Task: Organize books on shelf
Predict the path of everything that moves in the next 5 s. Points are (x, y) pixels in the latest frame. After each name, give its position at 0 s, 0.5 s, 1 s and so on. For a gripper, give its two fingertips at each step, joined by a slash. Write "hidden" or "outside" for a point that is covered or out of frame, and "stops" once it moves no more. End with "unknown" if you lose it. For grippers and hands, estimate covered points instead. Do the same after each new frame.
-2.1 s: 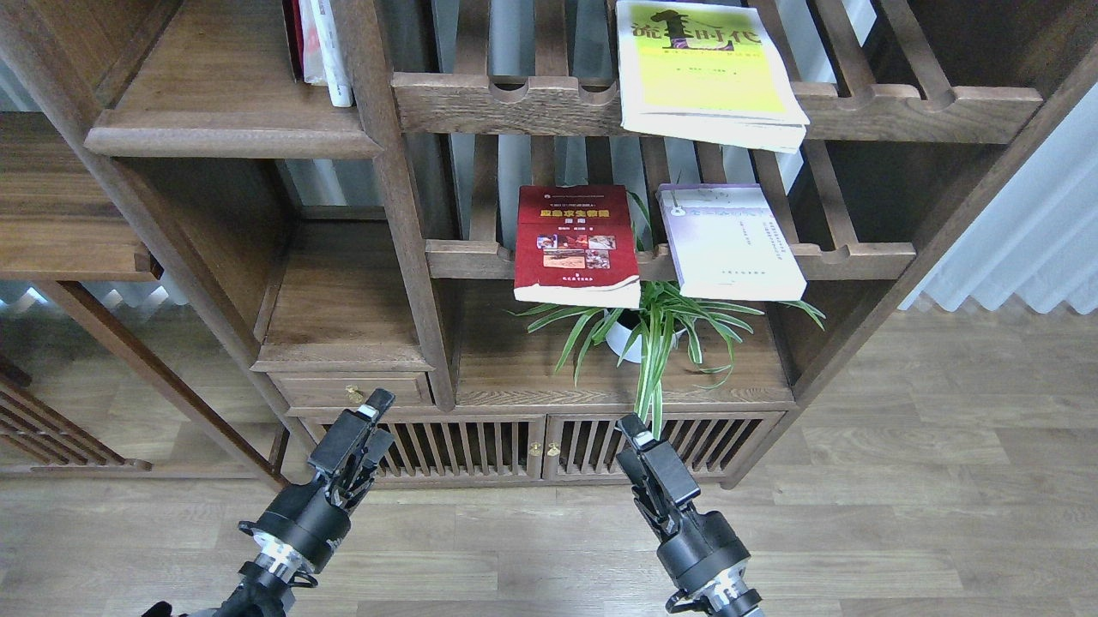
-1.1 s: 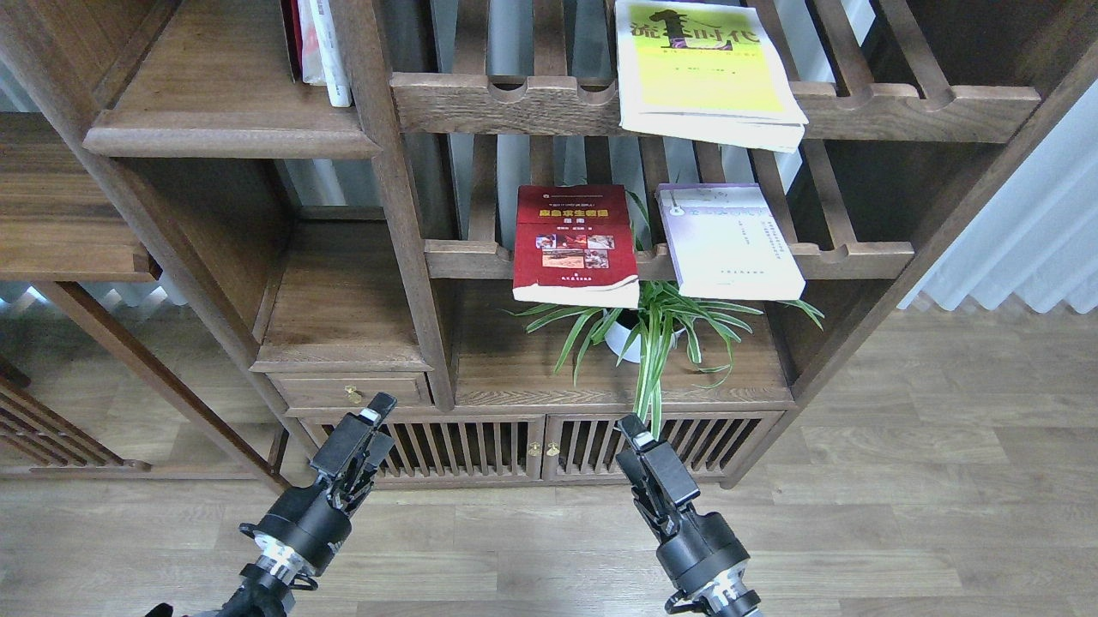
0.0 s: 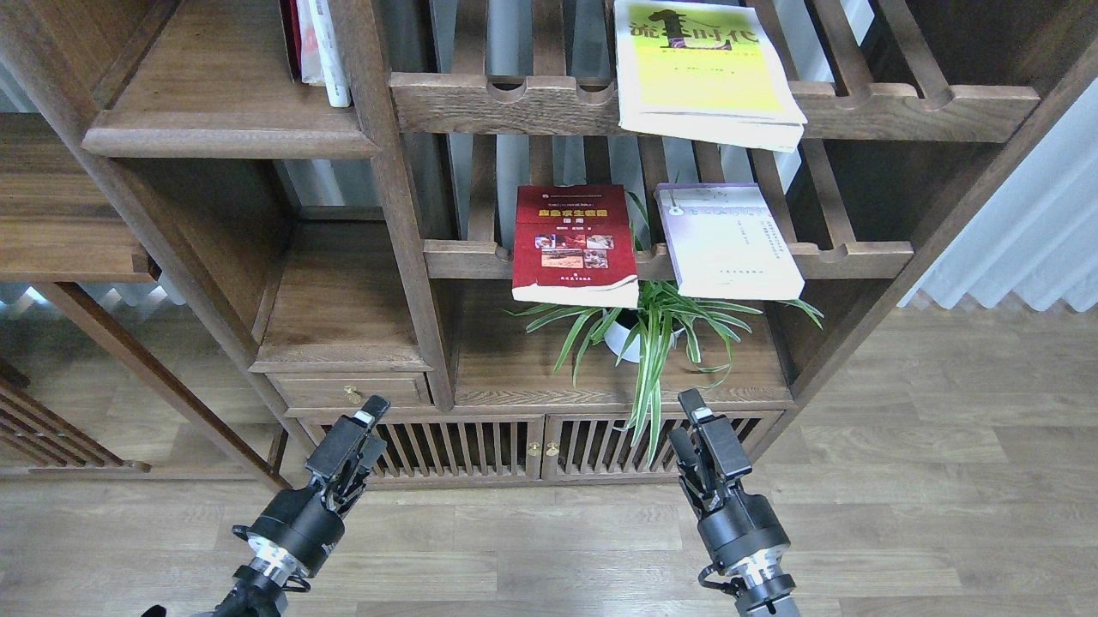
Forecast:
robot's right gripper: (716, 398)/(647, 420) (760, 385)/(689, 398) (756, 382)/(683, 388) (743, 329)/(669, 335) (756, 311)/(683, 314) (764, 295)/(693, 296) (760, 282)/(689, 285) (762, 277)/(691, 281) (769, 269)/(713, 271) (765, 270)/(726, 271) (752, 275)/(729, 276)

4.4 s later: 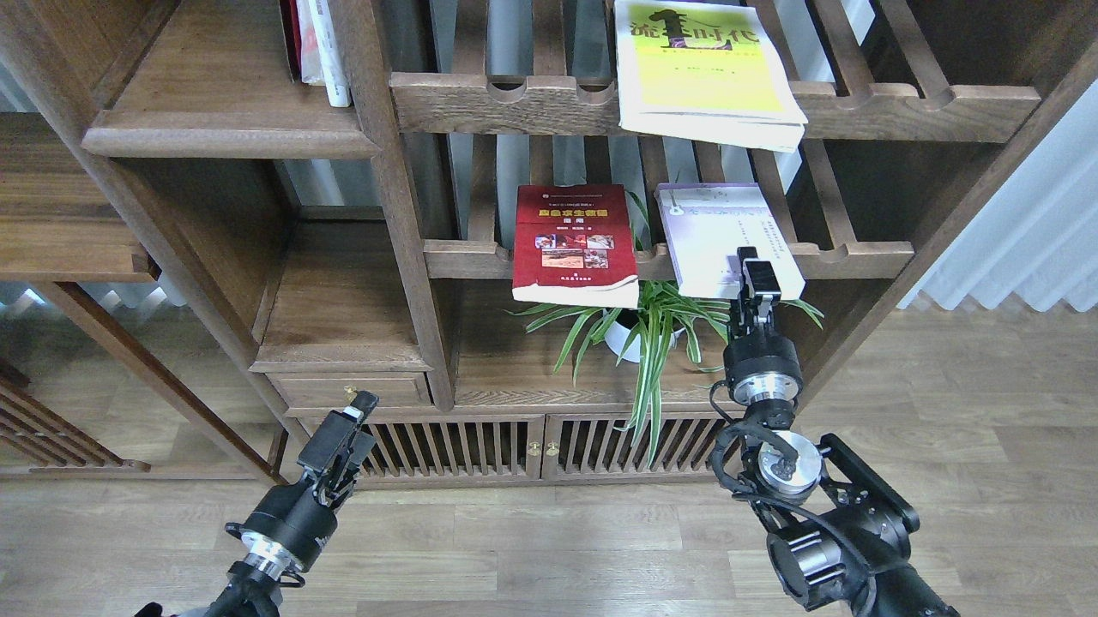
pale lavender book: (727, 242) (727, 240) (728, 231) (727, 220) (710, 237) (705, 250) (735, 280) (760, 333) (771, 406) (703, 450) (652, 454)
robot's left gripper: (346, 397)/(412, 431) (341, 395)/(408, 429) (340, 395)/(407, 428) (340, 398)/(406, 431) (339, 405)/(404, 438) (338, 410)/(402, 442) (344, 413)/(408, 445) (344, 417)/(408, 450) (352, 420)/(416, 453) (342, 462)/(401, 502) (334, 436)/(390, 483)
robot's right gripper: (766, 269)/(725, 270) (756, 275)/(726, 277) (743, 261)/(739, 261) (744, 258)/(741, 257) (731, 279)/(729, 278) (722, 283)/(719, 283) (754, 338)/(751, 338) (781, 374)/(778, 373) (793, 455)/(790, 455) (710, 490)/(708, 490) (652, 503)/(650, 504)

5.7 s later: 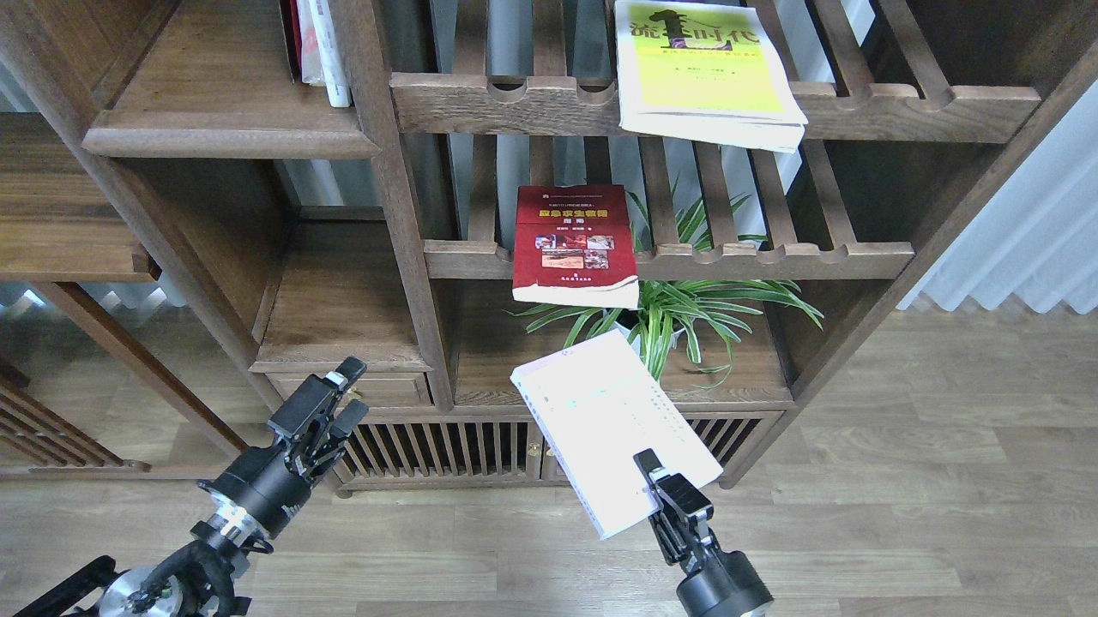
pale lavender book: (614, 432) (548, 468) (500, 499) (478, 514) (468, 521) (465, 524) (465, 531) (446, 528) (425, 530) (402, 531) (336, 532)
robot's left gripper: (361, 388)/(417, 436) (369, 451)/(414, 510) (406, 469)/(453, 530) (418, 482)/(464, 547) (432, 477)/(466, 524) (446, 492)/(460, 511) (452, 516)/(455, 521) (427, 520)/(431, 526) (391, 493)/(396, 498) (389, 522)/(394, 527) (334, 515)/(339, 520)
robot's right gripper: (615, 468)/(612, 469) (587, 483)/(584, 485) (540, 517)/(538, 519) (516, 533)/(513, 535) (508, 541)/(505, 543) (506, 544)/(503, 546) (510, 543)/(497, 553) (559, 513)/(497, 565) (610, 470)/(548, 508) stops

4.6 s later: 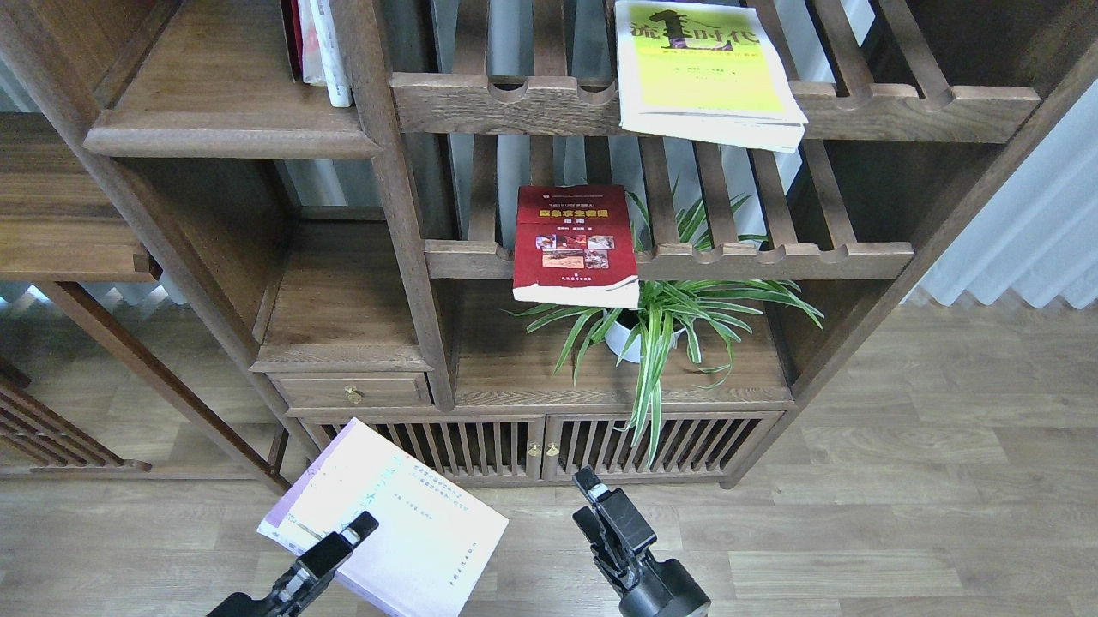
pale lavender book: (383, 526) (323, 534) (274, 533) (171, 512) (105, 468) (41, 386) (5, 286) (21, 223) (17, 141) (49, 88) (81, 34)
robot's left gripper: (377, 517)/(382, 522) (323, 519)/(327, 524) (271, 525)/(276, 530) (189, 513)/(194, 515) (78, 441)/(84, 443) (9, 376)/(16, 380) outside outside outside (32, 21)/(39, 30) outside

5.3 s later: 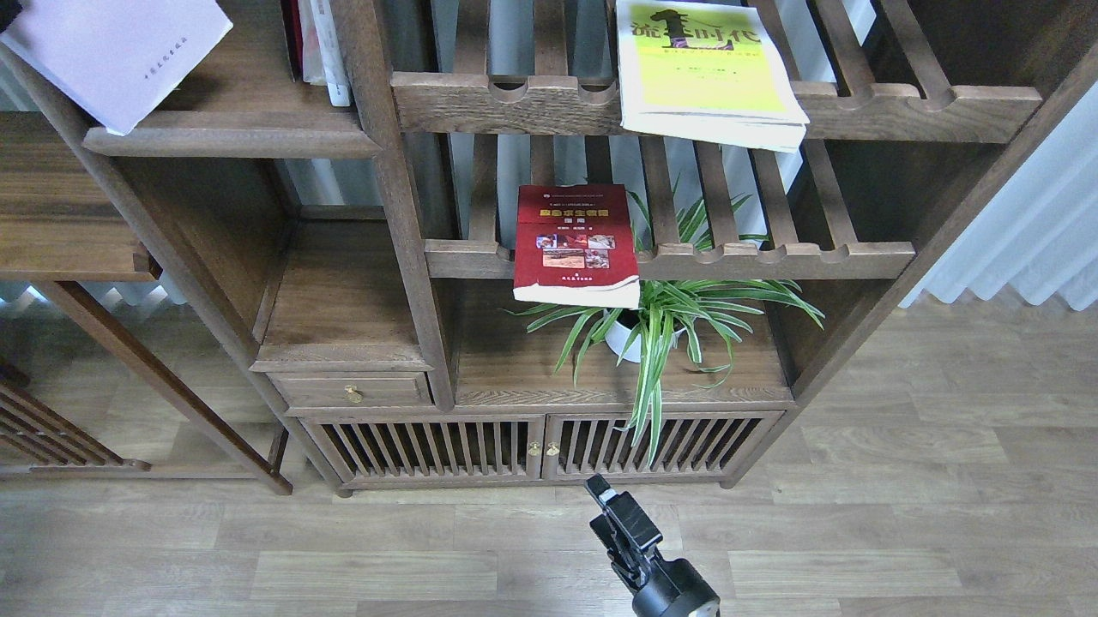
pale lavender book: (98, 5) (112, 0) (153, 0) (178, 0) (191, 0) (209, 0) (221, 0) (231, 0) (236, 0) (236, 0) (218, 6)

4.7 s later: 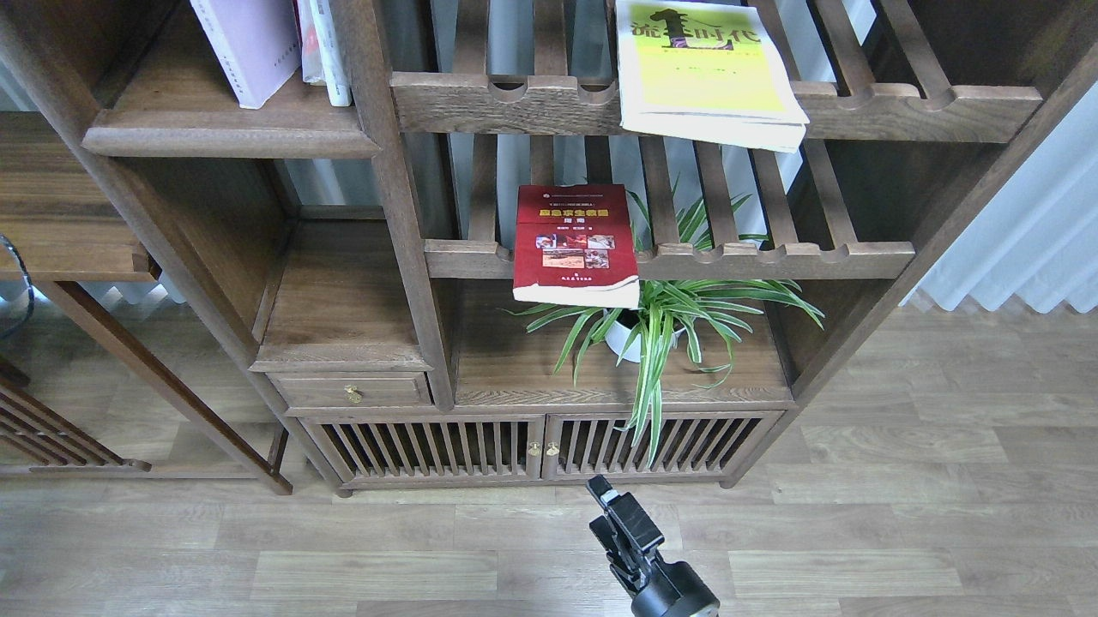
pale lavender book: (233, 0) (210, 14) (202, 50) stops
robot's left gripper: outside outside outside outside outside/(253, 58) (321, 101)/(360, 192) (341, 207)/(392, 283) (393, 320)/(452, 378) (383, 391)/(443, 444) (394, 428)/(452, 483) (386, 442)/(444, 496)
robot's right gripper: (626, 482)/(567, 518) (627, 481)/(568, 516) (628, 482)/(568, 516) (632, 478)/(572, 510) (636, 463)/(576, 492) (641, 452)/(581, 480) (643, 443)/(582, 470) (641, 441)/(580, 468) (632, 432)/(572, 461) (633, 426)/(572, 455) (632, 419)/(571, 448)

